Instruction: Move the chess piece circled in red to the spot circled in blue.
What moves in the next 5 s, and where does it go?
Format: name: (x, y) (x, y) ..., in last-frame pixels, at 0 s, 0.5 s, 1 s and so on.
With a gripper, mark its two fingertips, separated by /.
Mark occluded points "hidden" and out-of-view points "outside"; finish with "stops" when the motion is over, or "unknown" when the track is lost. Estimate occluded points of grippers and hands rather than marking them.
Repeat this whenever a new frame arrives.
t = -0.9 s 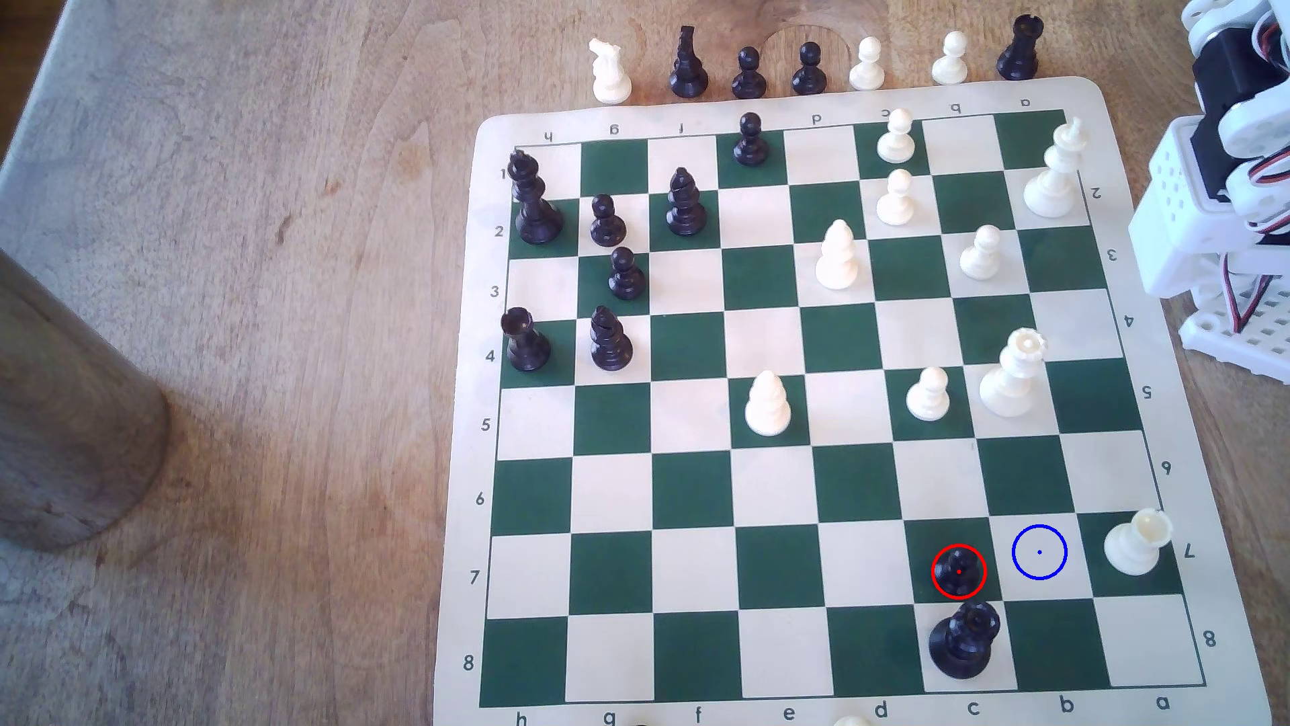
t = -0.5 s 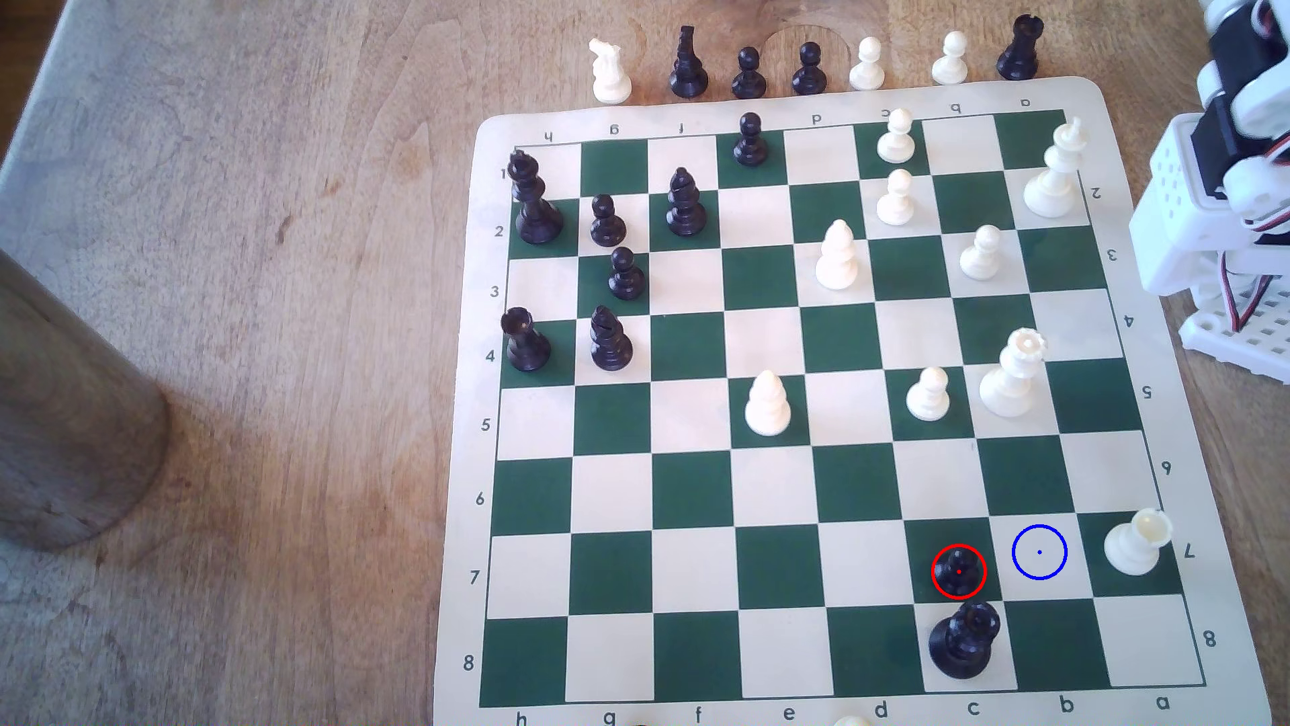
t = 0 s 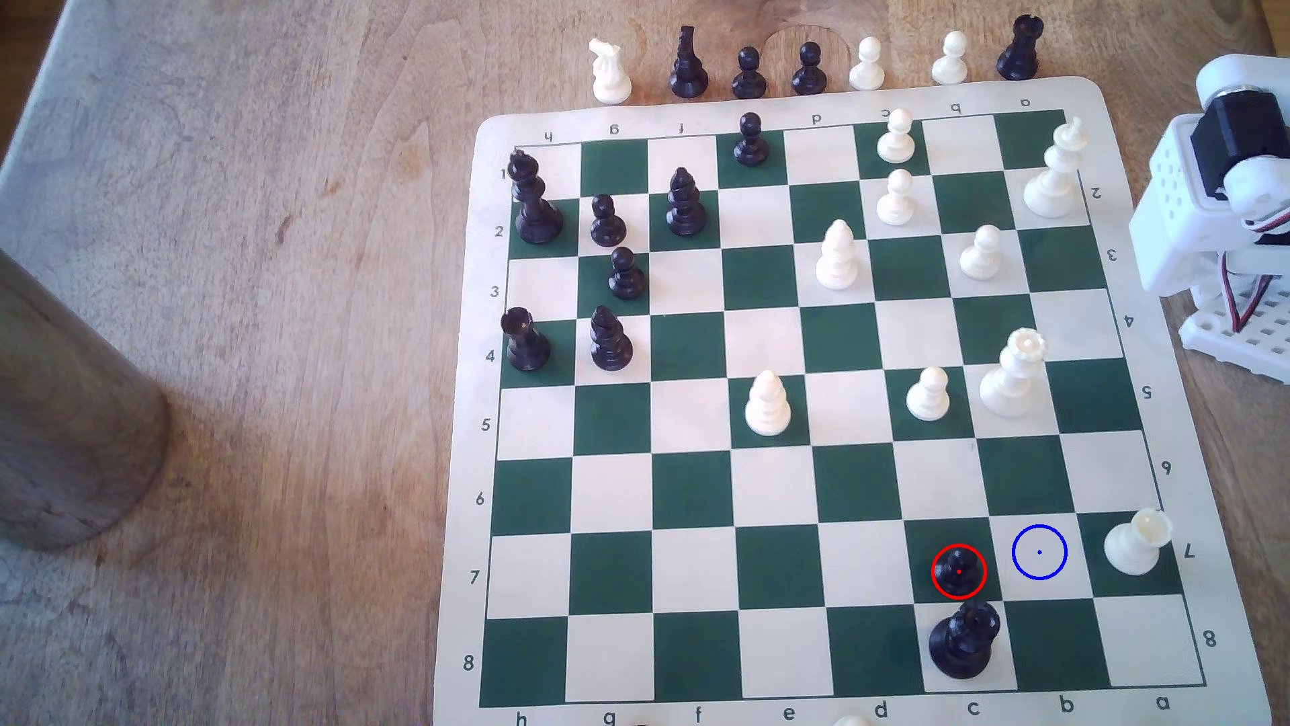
black pawn: (960, 569) (960, 569) (960, 569) (960, 569) (960, 569) (960, 569) hidden hidden hidden hidden (978, 506)
gripper: outside outside (996, 202)/(996, 202) (1066, 354)/(1085, 366) (1028, 445)/(1057, 460) (977, 506)/(1012, 525) (953, 540)/(987, 559) (940, 541)/(972, 559) (927, 554)/(953, 569) (942, 543)/(955, 550) (969, 494)/(983, 502)

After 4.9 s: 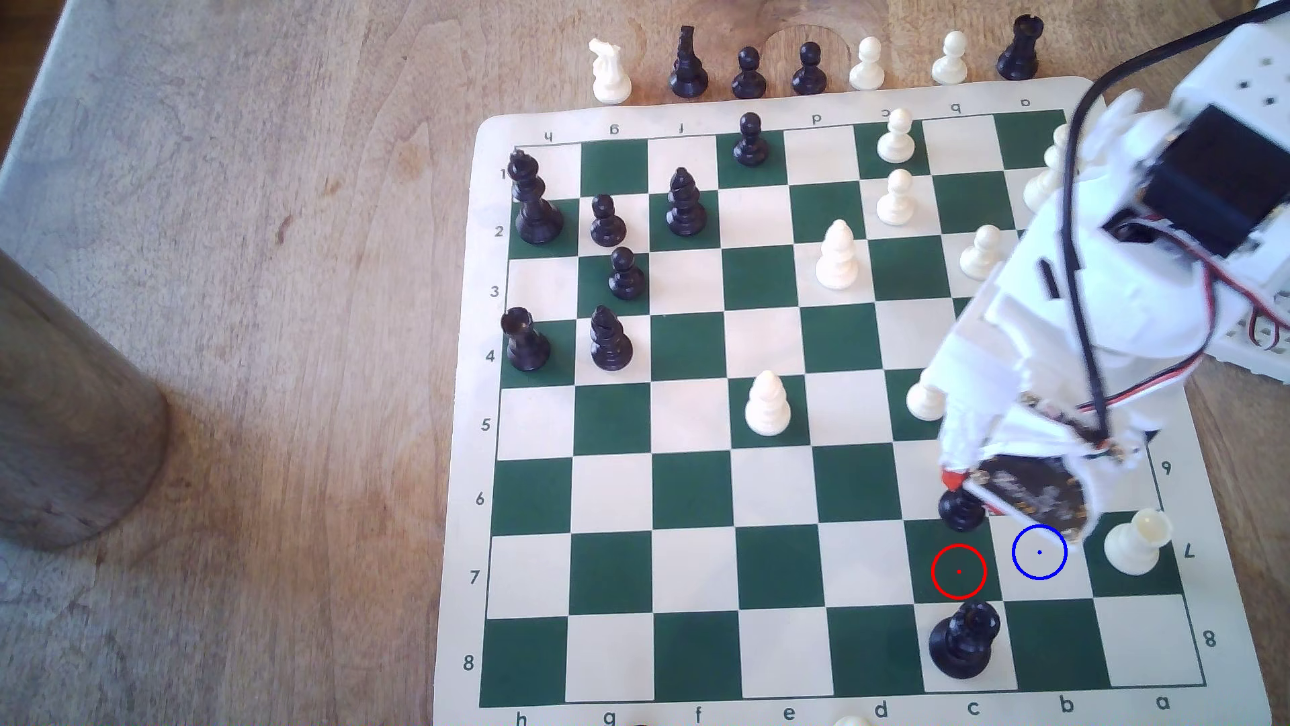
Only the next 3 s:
black pawn: (964, 504) (1036, 514) (1039, 539) stops
gripper: (955, 493)/(969, 501) (1028, 507)/(1043, 514) (1037, 539)/(1051, 546) (1035, 539)/(1048, 546) (1030, 535)/(1059, 550) (1041, 403)/(1068, 420) (1004, 208)/(1021, 233)

